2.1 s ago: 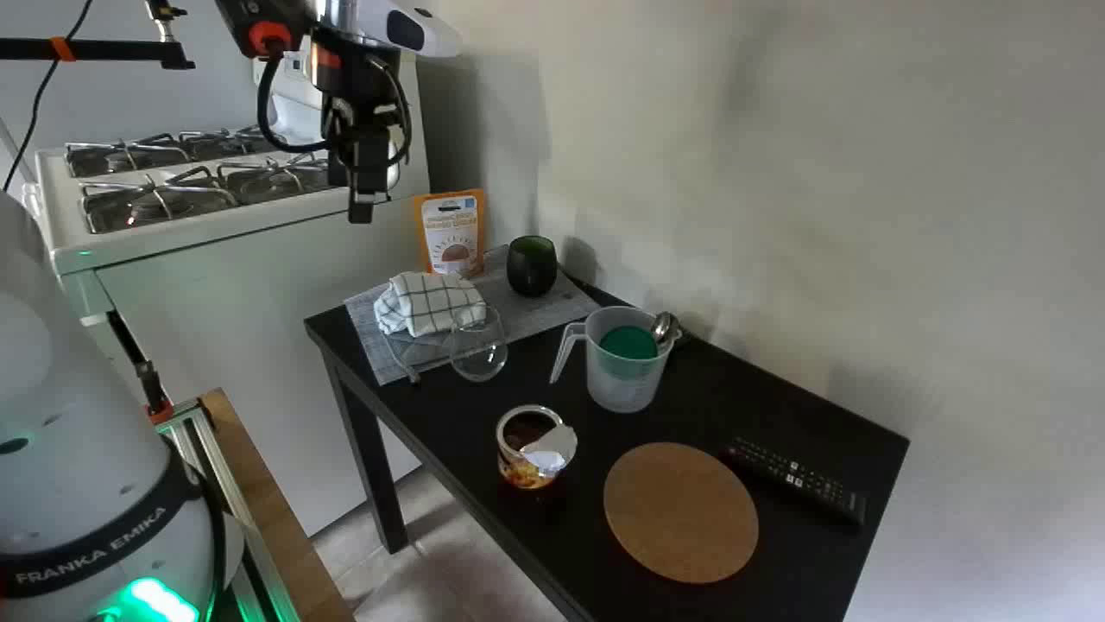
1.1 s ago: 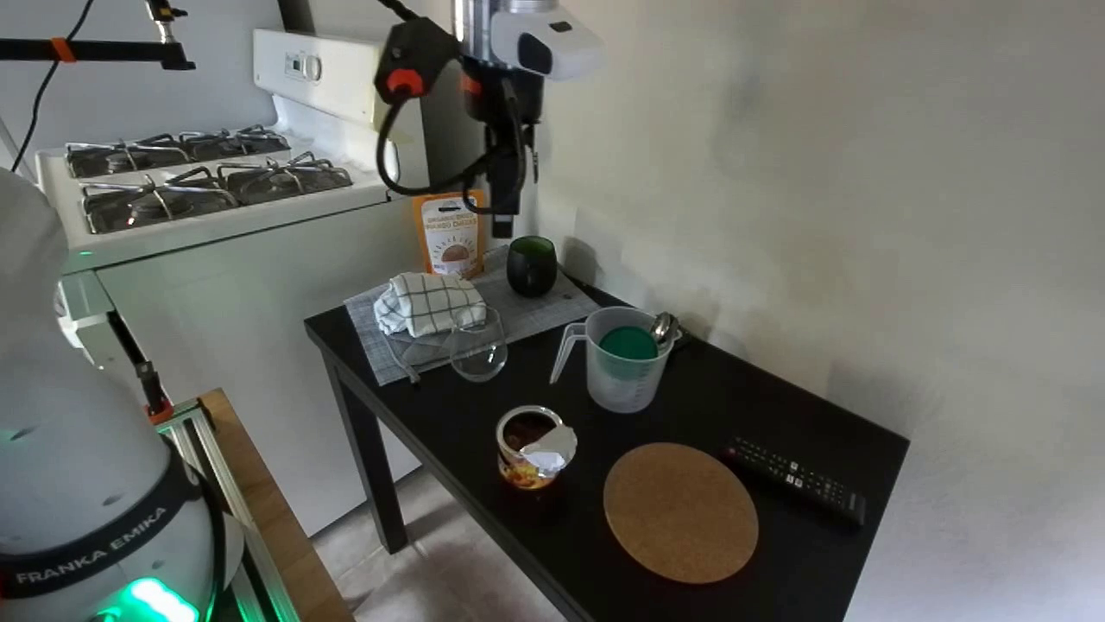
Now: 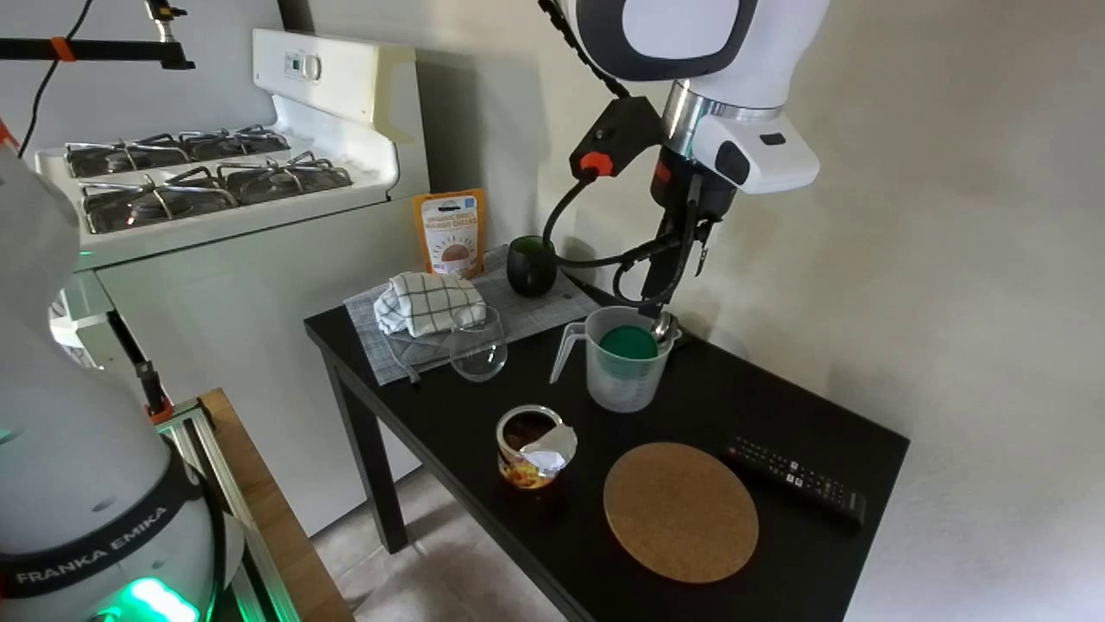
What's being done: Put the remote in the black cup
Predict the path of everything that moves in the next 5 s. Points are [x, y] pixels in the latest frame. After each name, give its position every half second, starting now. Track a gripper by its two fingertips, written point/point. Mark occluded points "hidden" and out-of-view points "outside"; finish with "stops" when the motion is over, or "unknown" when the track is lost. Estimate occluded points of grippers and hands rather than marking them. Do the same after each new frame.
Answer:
black remote control: [794, 479] [794, 479] [794, 479] [794, 479] [794, 479] [794, 479] [794, 479] [794, 478] [795, 475] [803, 460] [806, 434]
gripper: [650, 317]/[663, 270] [724, 397]/[744, 346] [754, 471]/[774, 422] [778, 477]/[798, 432] [821, 487]/[841, 437] [828, 522]/[847, 471] [813, 523]/[830, 476] [827, 512]/[842, 467] [827, 516]/[839, 478] [836, 505]/[843, 482] [846, 480]/[847, 453]

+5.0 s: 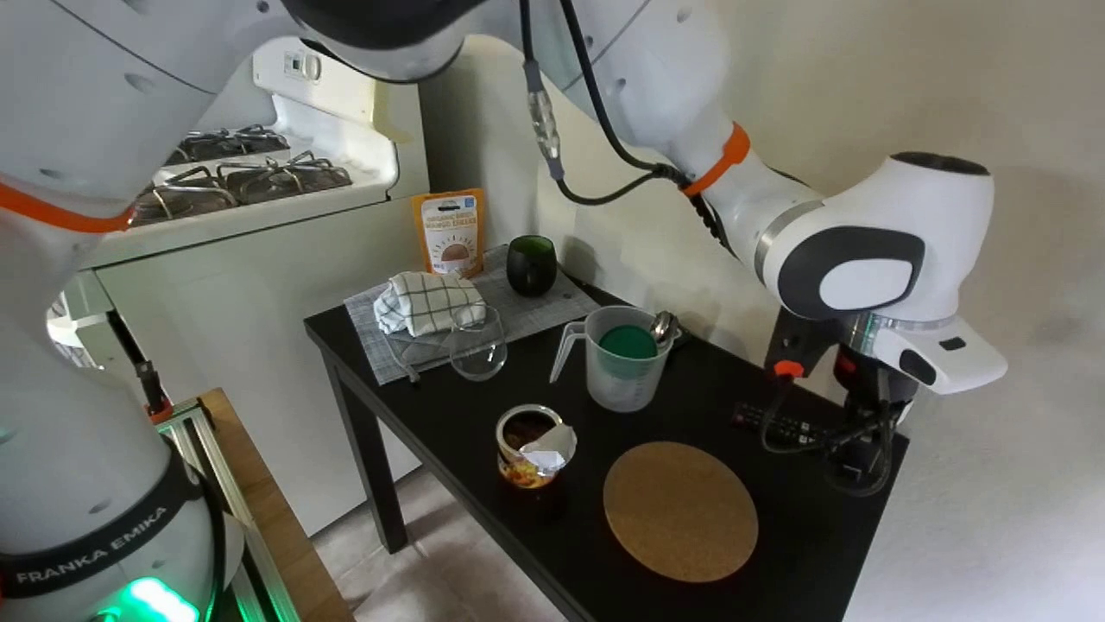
black remote control: [806, 434] [795, 387] [783, 339] [772, 293] [782, 264] [677, 216] [545, 189] [494, 185] [516, 180] [531, 185] [537, 197]
gripper: [846, 480]/[847, 453] [889, 404]/[884, 374] [856, 328]/[842, 300] [827, 302]/[811, 273] [834, 260]/[812, 236] [713, 191]/[689, 180] [563, 163]/[541, 155] [511, 161]/[489, 157] [538, 155]/[517, 149] [550, 162]/[531, 155] [555, 169]/[536, 163]

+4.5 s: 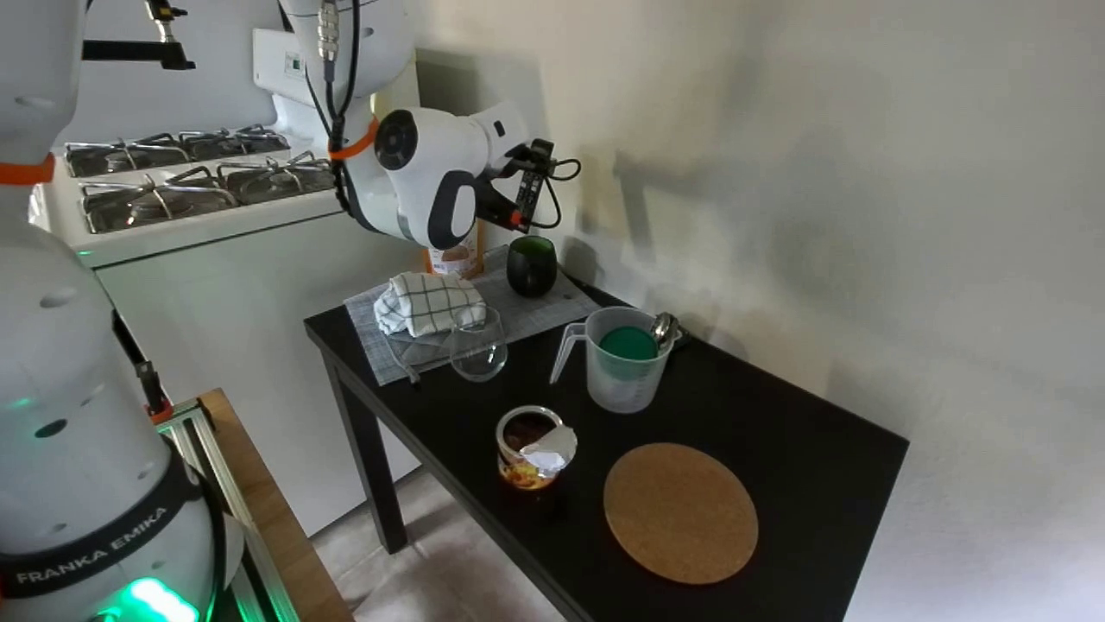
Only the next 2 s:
black remote control: [532, 185] [537, 198] [540, 213] [540, 230] [539, 247]
gripper: [551, 160]/[532, 154] [555, 170]/[536, 165] [558, 187]/[539, 182] [558, 206]/[540, 201] [558, 219]/[538, 213]

